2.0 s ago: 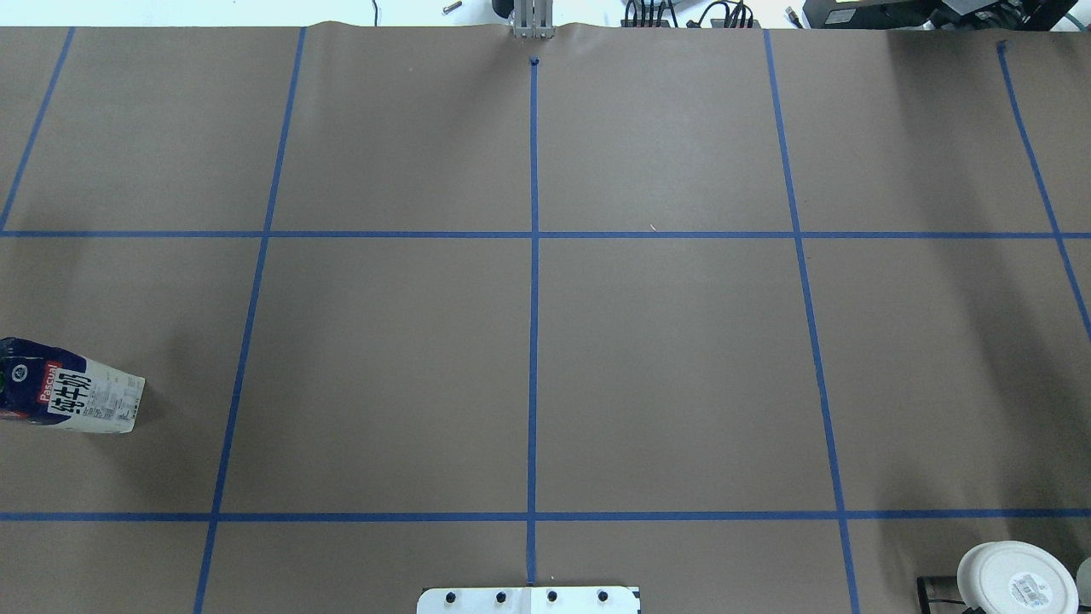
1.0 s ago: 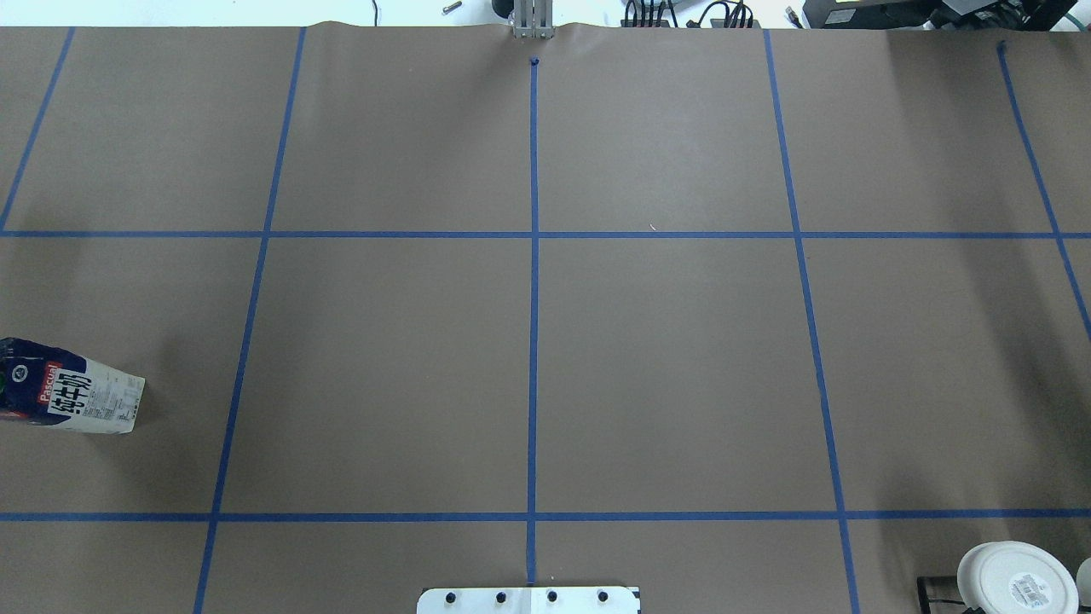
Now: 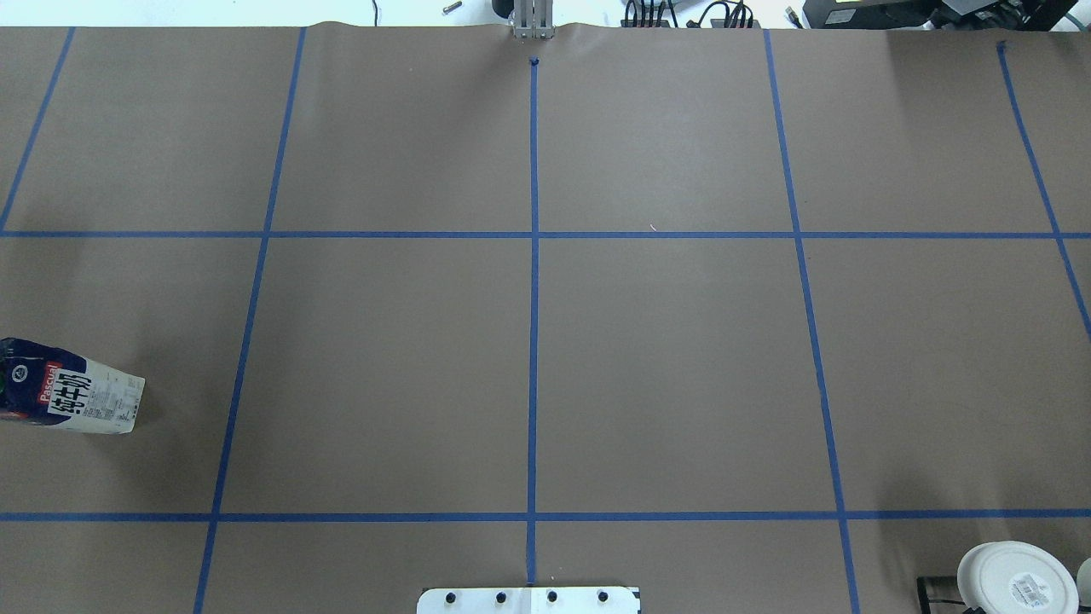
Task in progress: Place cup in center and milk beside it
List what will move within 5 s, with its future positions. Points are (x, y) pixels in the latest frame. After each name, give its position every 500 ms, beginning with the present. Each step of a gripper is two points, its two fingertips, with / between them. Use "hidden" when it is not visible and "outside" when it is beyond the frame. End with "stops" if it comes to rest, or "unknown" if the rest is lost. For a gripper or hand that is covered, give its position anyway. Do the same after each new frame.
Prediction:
white mug: hidden hidden hidden hidden (1030, 116) (860, 144) (649, 179) (540, 212) (523, 237) stops
robot's right gripper: outside outside outside outside outside (845, 105)/(870, 111) (636, 169)/(659, 173) (556, 217)/(578, 220) (549, 230)/(573, 234) (543, 195)/(604, 209) (637, 164)/(705, 183)

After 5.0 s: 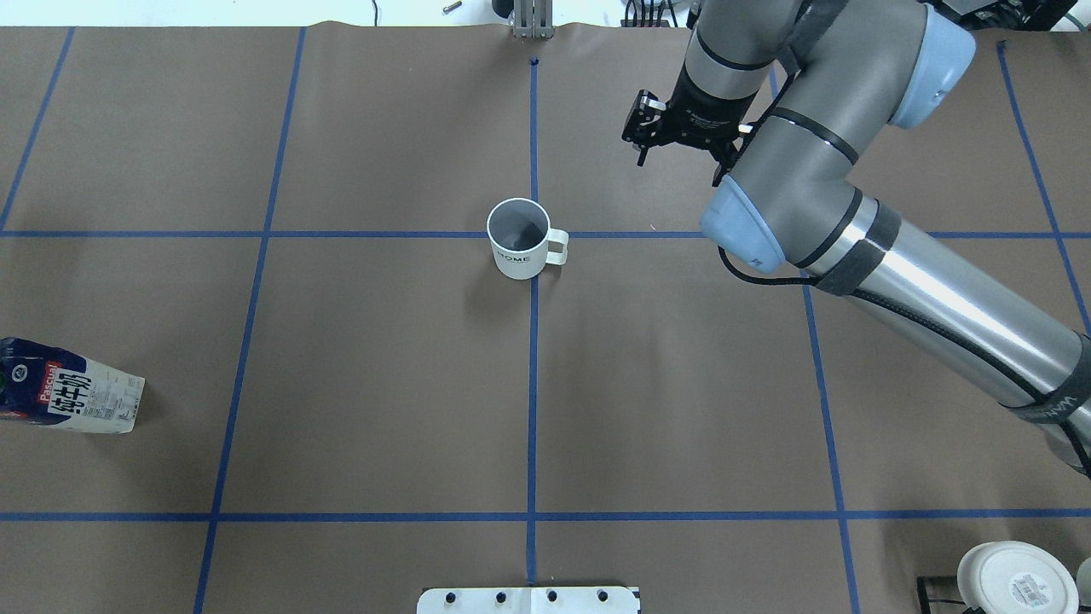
blue and white milk carton: (66, 387) (66, 387) (66, 387) (75, 375) (131, 306) (316, 163) (439, 157) (457, 168) stops
robot's left gripper: outside outside/(24, 335) outside/(55, 362) (11, 367)/(51, 367) (78, 282)/(117, 278) (283, 131)/(318, 128) (420, 136)/(452, 137) (444, 153)/(474, 155) (437, 158)/(492, 161) (317, 113)/(387, 121) (55, 94)/(123, 114)
robot's right gripper: (642, 164)/(710, 182) (674, 169)/(741, 184) (683, 177)/(749, 191) (692, 178)/(758, 192) (745, 153)/(812, 166) (796, 145)/(865, 156) (825, 158)/(896, 168) (827, 159)/(899, 169) (827, 160)/(898, 169) (854, 136)/(926, 145) (964, 125)/(1038, 128)

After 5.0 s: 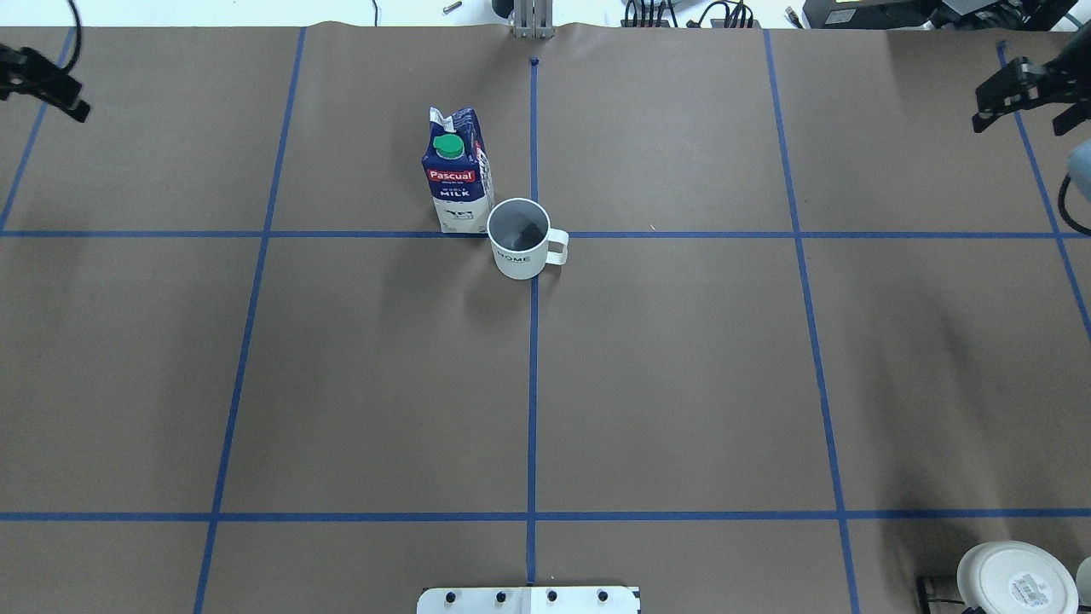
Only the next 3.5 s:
robot's left gripper: (37, 97)/(105, 117) outside/(11, 144) outside/(11, 139) outside outside stops
robot's right gripper: (975, 127)/(1050, 128) (1040, 135)/outside (1043, 139)/outside (1040, 137)/outside (1032, 132)/outside (1003, 132)/(1071, 131) (1000, 134)/(1068, 131) (994, 130)/(1062, 126)

